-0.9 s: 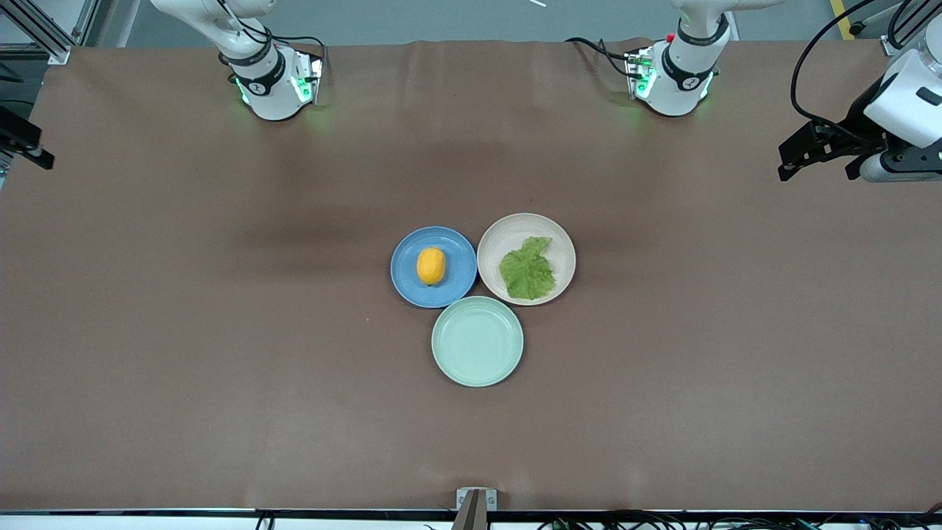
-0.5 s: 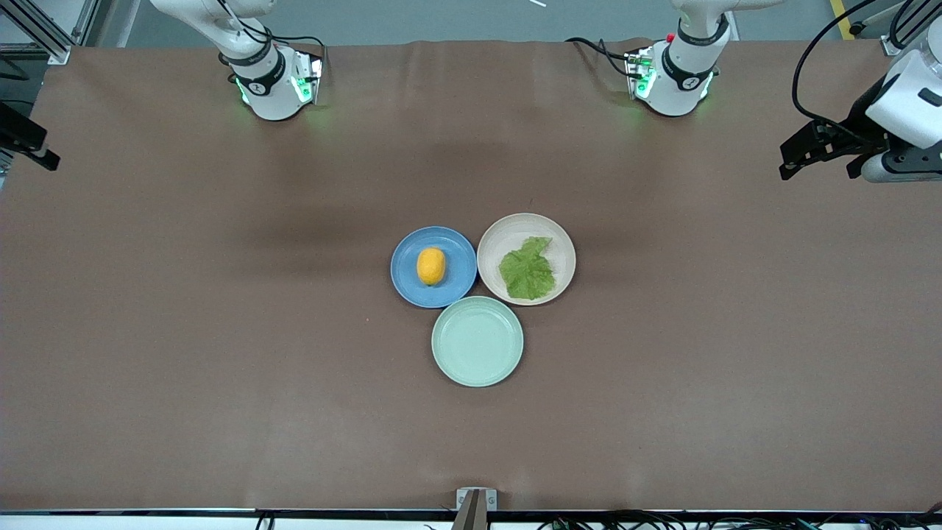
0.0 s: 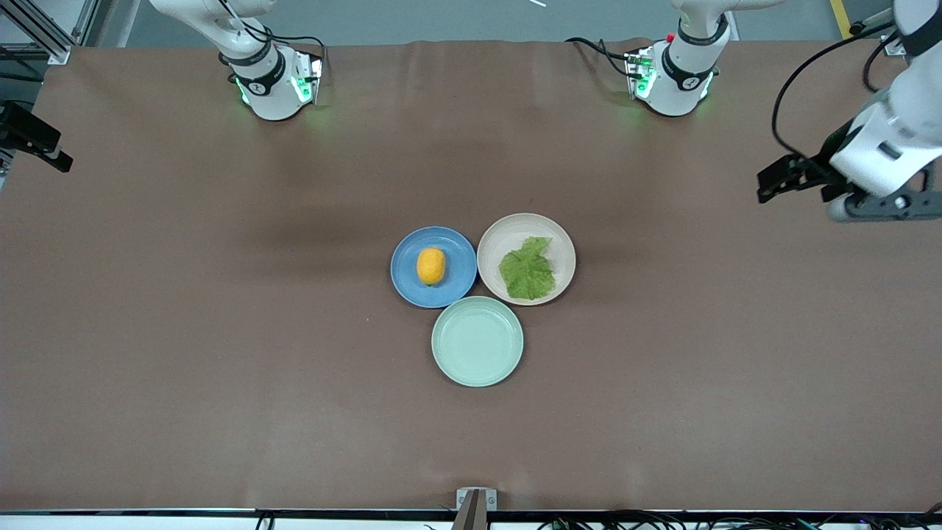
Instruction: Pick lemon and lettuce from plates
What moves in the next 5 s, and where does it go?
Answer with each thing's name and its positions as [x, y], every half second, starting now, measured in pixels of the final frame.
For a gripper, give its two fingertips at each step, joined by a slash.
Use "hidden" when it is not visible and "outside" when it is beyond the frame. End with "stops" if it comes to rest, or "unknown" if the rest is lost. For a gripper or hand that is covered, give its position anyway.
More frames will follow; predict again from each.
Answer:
yellow lemon: [431, 266] [431, 266] [431, 266] [431, 266] [431, 266] [431, 266] [423, 265] [405, 263] [258, 255] [192, 274] [189, 296]
green lettuce leaf: [527, 269] [527, 269] [527, 269] [527, 269] [527, 269] [527, 269] [532, 271] [545, 274] [605, 286] [663, 304] [678, 318]
robot's left gripper: [760, 199]/[818, 198] [658, 249]/[703, 234] [575, 269]/[608, 244] [539, 274]/[555, 244] [535, 270]/[547, 242] [536, 272]/[545, 251] [538, 266]/[538, 264] [545, 277]/[546, 275] [620, 289]/[621, 287] [683, 309]/[683, 308] [695, 321]/[699, 313]
robot's right gripper: [5, 168]/[69, 167] [139, 188]/[199, 182] [293, 217]/[346, 209] [382, 238]/[428, 233] [406, 253]/[446, 251] [409, 266]/[447, 265] [425, 262]/[449, 261] [412, 254]/[437, 253] [242, 233]/[273, 233] [172, 267]/[200, 268] [180, 296]/[205, 296]

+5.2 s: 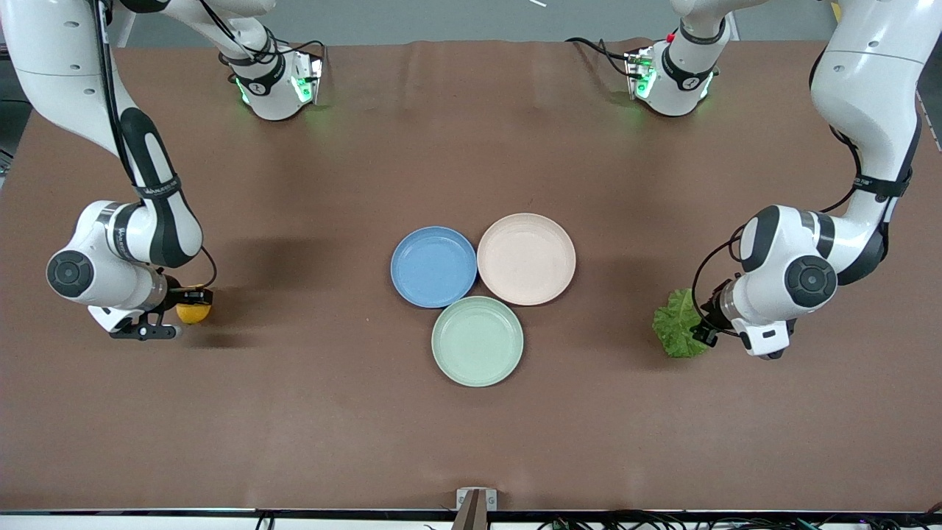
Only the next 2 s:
robot's left gripper: [695, 331]/[704, 311] [733, 333]/[765, 300] [803, 277]/[855, 249] [825, 225]/[885, 207] [823, 197]/[883, 186]
robot's right gripper: [182, 300]/[207, 301] [182, 302]/[207, 302] [158, 295]/[199, 295] [107, 231]/[159, 227] [54, 206]/[114, 201]

